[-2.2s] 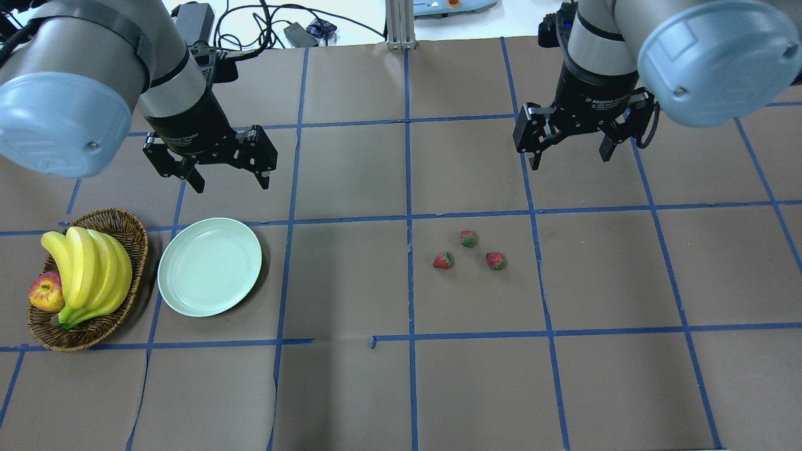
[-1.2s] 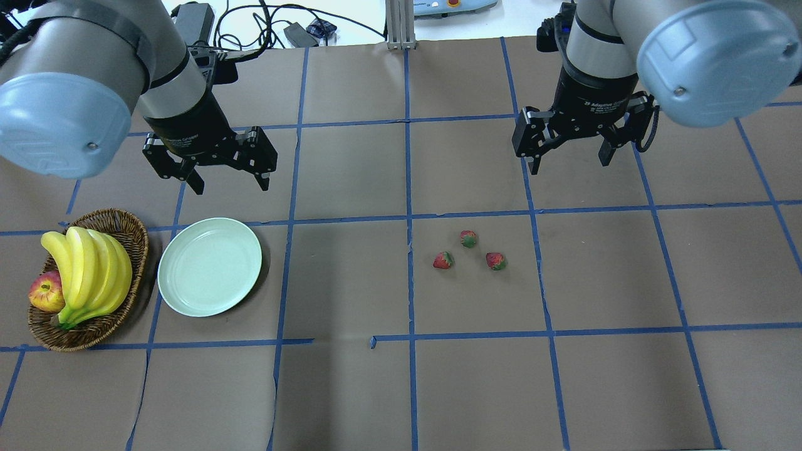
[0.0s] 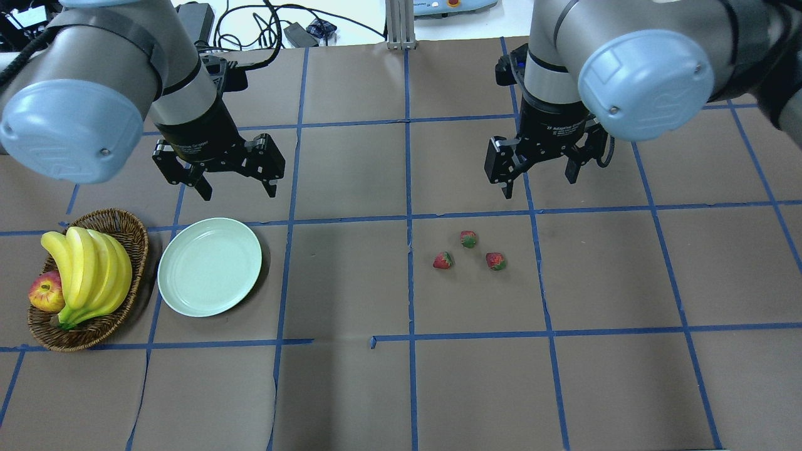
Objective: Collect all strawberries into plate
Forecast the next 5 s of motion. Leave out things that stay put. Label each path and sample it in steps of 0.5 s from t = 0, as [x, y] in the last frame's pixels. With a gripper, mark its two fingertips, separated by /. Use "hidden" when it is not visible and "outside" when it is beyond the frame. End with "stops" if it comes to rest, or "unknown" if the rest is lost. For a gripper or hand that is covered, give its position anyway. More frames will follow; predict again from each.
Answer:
red strawberry: [496, 261] [496, 261] [496, 261] [496, 261] [496, 261] [497, 242] [476, 226] [429, 227] [394, 242] [383, 251] [380, 254]
robot's left gripper: [213, 196]/[271, 192] [218, 209]/[275, 206] [219, 211]/[276, 208] [219, 212]/[276, 208] [219, 212]/[276, 209] [214, 206]/[271, 203] [180, 192]/[238, 189] [165, 194]/[222, 189] stops
robot's right gripper: [510, 193]/[568, 179] [480, 226]/[526, 211] [474, 260]/[513, 242] [473, 264]/[510, 246] [482, 267]/[502, 257] [491, 253]/[504, 247] [481, 204]/[495, 197] [423, 214]/[438, 208] [387, 246]/[401, 239] [375, 256]/[388, 249] [362, 253]/[396, 237]

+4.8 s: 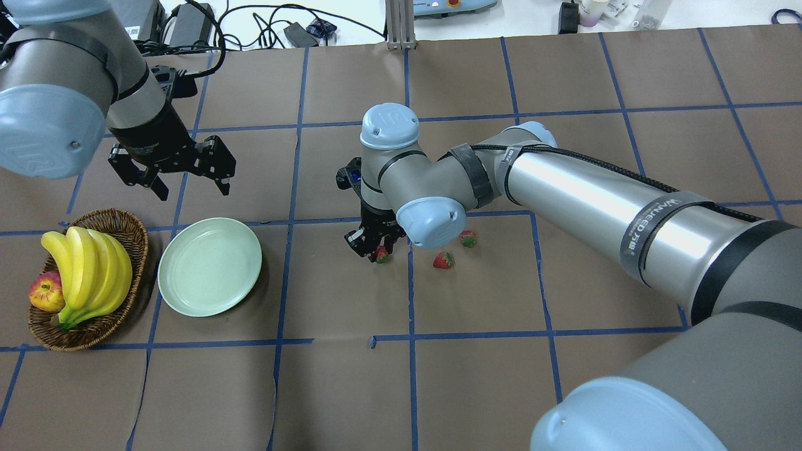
red strawberry: [469, 238] [469, 238] [469, 238] [469, 238] [469, 238] [469, 238] [469, 238] [469, 233] [459, 198] [410, 201] [373, 220]
robot's right gripper: [367, 258]/[391, 246] [376, 225]/[418, 207] [432, 198]/[475, 181] [449, 215]/[491, 201] [457, 238]/[494, 227] [457, 251]/[492, 241] [459, 245]/[487, 236] [465, 244]/[481, 240] [458, 207]/[472, 203] [404, 205]/[419, 201] [353, 238]/[368, 234]

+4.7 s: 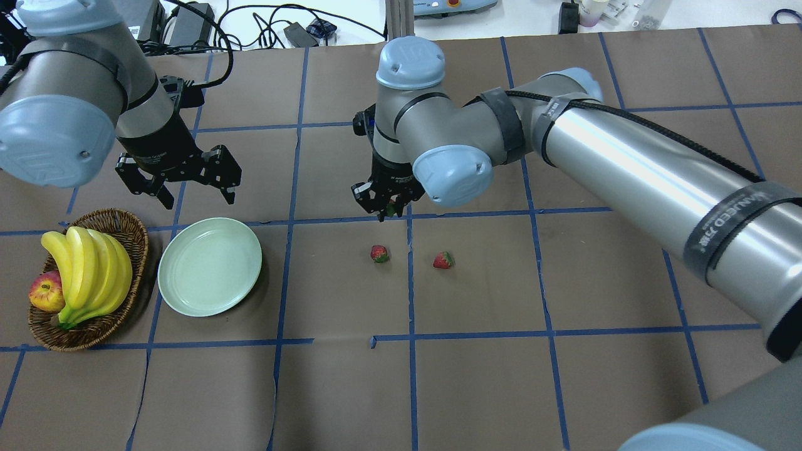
red strawberry: [387, 207] [365, 227] [342, 249] [325, 259] [318, 256] stops
red strawberry: [442, 261] [442, 261] [442, 261] [442, 261] [442, 261] [442, 261] [442, 261] [442, 261] [442, 261] [436, 230] [426, 202]
robot's left gripper: [175, 205]/[230, 200] [177, 207]/[233, 201] [178, 208]/[233, 202] [178, 208]/[234, 203] [177, 208]/[233, 202] [181, 209]/[236, 204] [188, 213]/[242, 208] stops
robot's right gripper: [382, 217]/[397, 213] [345, 246]/[359, 241] [338, 256]/[355, 250] [327, 253]/[363, 241] [359, 225]/[404, 209] [417, 234]/[459, 214] [432, 266]/[470, 245] [425, 274]/[462, 256] [430, 270]/[454, 258] [436, 254]/[450, 247] [419, 205]/[435, 198]

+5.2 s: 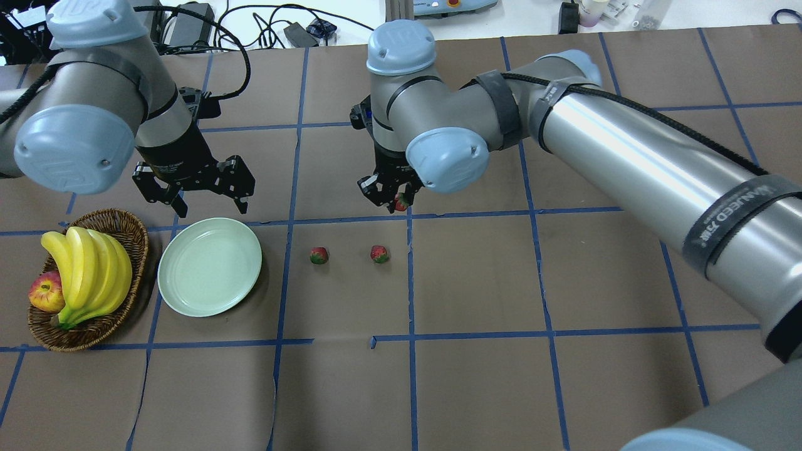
red strawberry: [318, 256] [318, 256] [318, 256] [318, 256] [318, 256] [318, 256] [318, 256] [318, 256] [318, 256] [318, 256] [298, 247]
red strawberry: [400, 203] [366, 226] [351, 246] stops
robot's left gripper: [188, 214]/[243, 209] [189, 214]/[244, 210] [190, 215]/[245, 210] [194, 215]/[248, 209] [194, 212]/[248, 207] [207, 214]/[260, 209] [245, 210]/[293, 206] [276, 222]/[321, 221] [292, 238]/[333, 241] [298, 250]/[331, 255] [305, 259]/[328, 263]
robot's right gripper: [395, 207]/[411, 200] [353, 235]/[368, 228] [345, 251]/[360, 245] [337, 256]/[363, 245] [346, 229]/[390, 211] [432, 185]/[484, 172] [497, 165]/[556, 154] [528, 156]/[589, 148] [535, 157]/[596, 150] stops

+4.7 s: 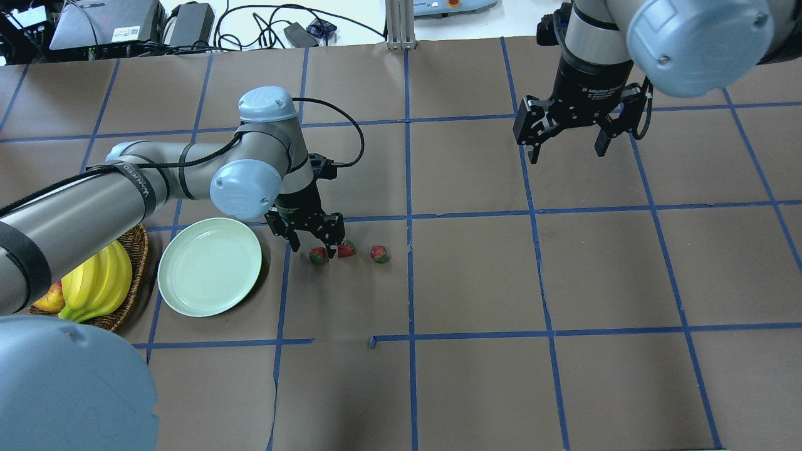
red strawberry: [318, 256] [287, 243] [256, 230] [227, 231] [200, 244] [186, 276] [183, 284] stops
red strawberry: [346, 249] [346, 249] [346, 249] [346, 249] [346, 249] [346, 249] [346, 249] [346, 249] [346, 249] [345, 249] [324, 231]
robot's left gripper: [300, 254]/[331, 259] [309, 260]/[324, 262] [280, 235]/[295, 238] [197, 241]/[211, 245] [191, 252]/[205, 256] [183, 229]/[220, 241] [236, 219]/[280, 223] [299, 228]/[340, 226] [324, 248]/[360, 246] [338, 253]/[358, 253] [329, 237]/[344, 237]

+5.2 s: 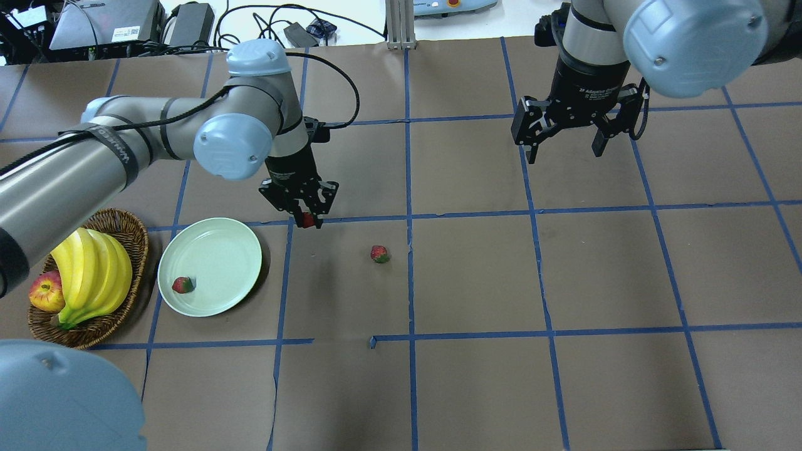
red strawberry: [380, 254] [380, 254] [380, 254] [380, 254] [380, 254] [380, 254] [380, 254] [375, 251] [344, 238] [275, 221] [229, 238]
red strawberry: [308, 219] [248, 235] [210, 251] [213, 262] [209, 259] stops
robot's left gripper: [303, 225]/[319, 226] [224, 231]/[239, 234] [200, 252]/[220, 258] [212, 227]/[253, 233] [283, 224]/[327, 218] [340, 244]/[382, 228] [355, 260]/[393, 245] [368, 262]/[385, 256] [342, 237]/[357, 233] [265, 225]/[282, 224] [222, 245]/[238, 246]

